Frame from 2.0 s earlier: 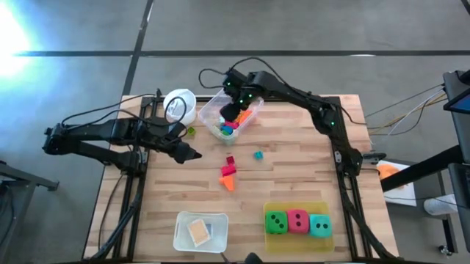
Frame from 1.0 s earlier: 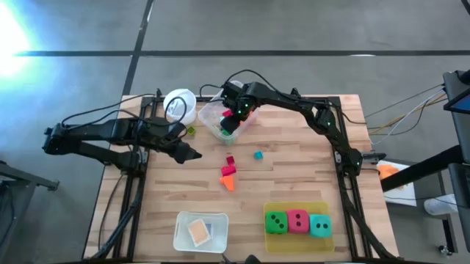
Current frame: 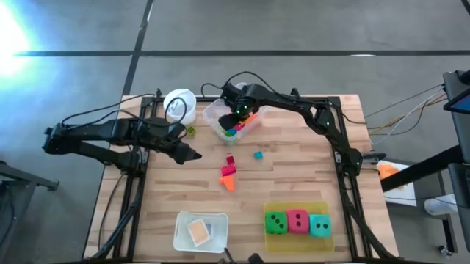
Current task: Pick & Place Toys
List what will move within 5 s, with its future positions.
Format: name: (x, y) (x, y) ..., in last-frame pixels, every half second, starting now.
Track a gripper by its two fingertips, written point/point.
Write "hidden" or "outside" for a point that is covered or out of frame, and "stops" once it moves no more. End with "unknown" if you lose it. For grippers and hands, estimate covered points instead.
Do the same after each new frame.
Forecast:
clear plastic bin: (235, 114) (235, 114) (235, 114) (235, 114) (236, 114) (236, 114) (236, 114) (237, 114) (238, 114) (241, 114) (246, 114)
teal toy brick: hidden hidden hidden hidden (235, 127) (235, 127) (235, 127) (235, 127) (235, 127) (239, 128) (245, 128)
robot's left gripper: (196, 153)/(202, 157) (196, 153)/(202, 157) (196, 153)/(202, 157) (196, 153)/(202, 157) (196, 149)/(202, 152) (187, 139)/(199, 141) (183, 131)/(195, 132) (189, 124)/(199, 123) (189, 117)/(198, 116) (195, 116)/(205, 116) (205, 119)/(214, 120)
robot's right gripper: (231, 124)/(235, 121) (235, 126)/(239, 124) (235, 127)/(240, 123) (232, 129)/(243, 122) (235, 124)/(246, 114) (253, 111)/(264, 98) (274, 101)/(285, 89) (282, 112)/(293, 98) (281, 118)/(293, 104) stops

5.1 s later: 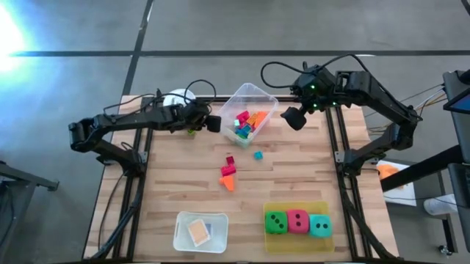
robot's left gripper: (207, 121)/(216, 122) (199, 120)/(209, 119) (183, 129)/(193, 127) (183, 131)/(192, 128) (186, 133)/(195, 130) (186, 133)/(195, 130) (188, 134)/(197, 131) (189, 134)/(198, 131) (188, 134)/(198, 130) stops

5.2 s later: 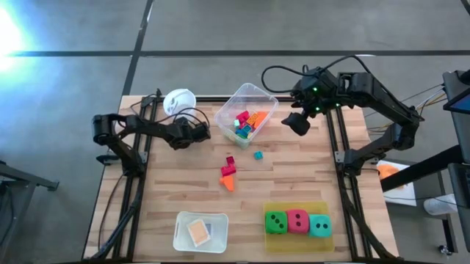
lime green toy brick: hidden hidden hidden hidden hidden hidden (222, 113) hidden hidden (236, 133) (238, 135)
robot's left gripper: (185, 134)/(198, 129) (185, 134)/(196, 130) (188, 134)/(195, 132) (190, 136)/(196, 135) (197, 139)/(203, 139) (205, 134)/(210, 134) (218, 115)/(224, 117) (229, 120)/(234, 122) (236, 123)/(240, 125) (237, 136)/(237, 138) (239, 136)/(238, 138)
robot's right gripper: (282, 123)/(291, 108) (283, 125)/(291, 110) (283, 125)/(292, 110) (283, 125)/(292, 110) (283, 125)/(292, 110) (283, 125)/(291, 109) (280, 123)/(290, 109) (280, 123)/(291, 110) (263, 128)/(270, 111) (248, 145)/(245, 119) (238, 150)/(235, 124)

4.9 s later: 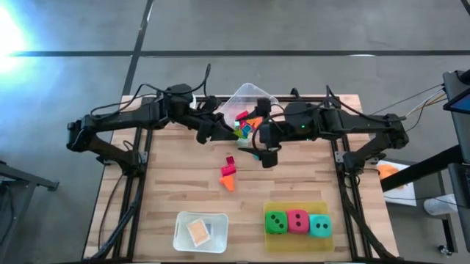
lime green toy brick: (238, 134) (238, 136) (238, 132) (240, 114) (242, 91) hidden hidden hidden hidden hidden hidden
robot's left gripper: (239, 136)/(238, 138) (239, 138)/(237, 141) (239, 140)/(235, 144) (230, 136)/(227, 142) (212, 133)/(216, 140) (207, 133)/(213, 141) (199, 132)/(205, 141) (195, 128)/(202, 137) stops
robot's right gripper: (239, 148)/(237, 122) (236, 143)/(235, 131) (236, 141)/(235, 135) (238, 116)/(239, 110) (240, 94)/(242, 92) (232, 104)/(234, 102) (237, 114)/(240, 112) (243, 123)/(246, 121) (244, 127)/(246, 125) stops

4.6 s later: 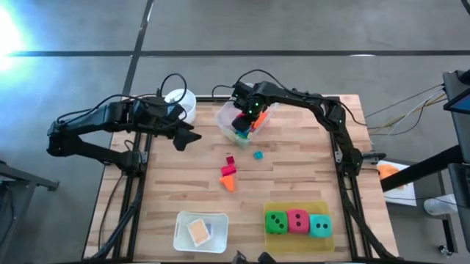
robot's right gripper: (243, 127)/(245, 125) (243, 129)/(247, 125) (240, 131)/(249, 123) (242, 129)/(251, 119) (253, 130)/(266, 121) (256, 149)/(272, 143) (251, 155)/(265, 149) (250, 159)/(264, 153) (256, 158)/(263, 156) (258, 160)/(263, 158) (254, 166)/(259, 163)

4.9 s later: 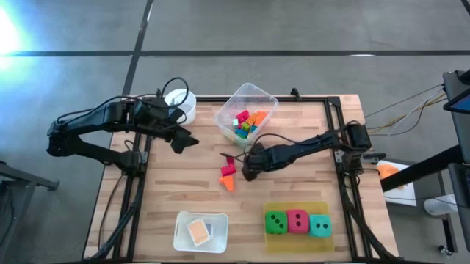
teal toy brick: hidden hidden (259, 160) (261, 147) hidden hidden hidden hidden hidden hidden hidden
robot's left gripper: (191, 134)/(198, 142) (190, 135)/(199, 141) (189, 136)/(200, 139) (190, 137)/(200, 137) (181, 140)/(193, 142) (179, 137)/(191, 141) stops
robot's right gripper: (255, 165)/(260, 162) (255, 170)/(258, 165) (257, 165)/(260, 160) (257, 148)/(259, 143) (249, 123)/(252, 119) (246, 118)/(249, 113) (244, 121)/(246, 117) (242, 125)/(245, 120) stops

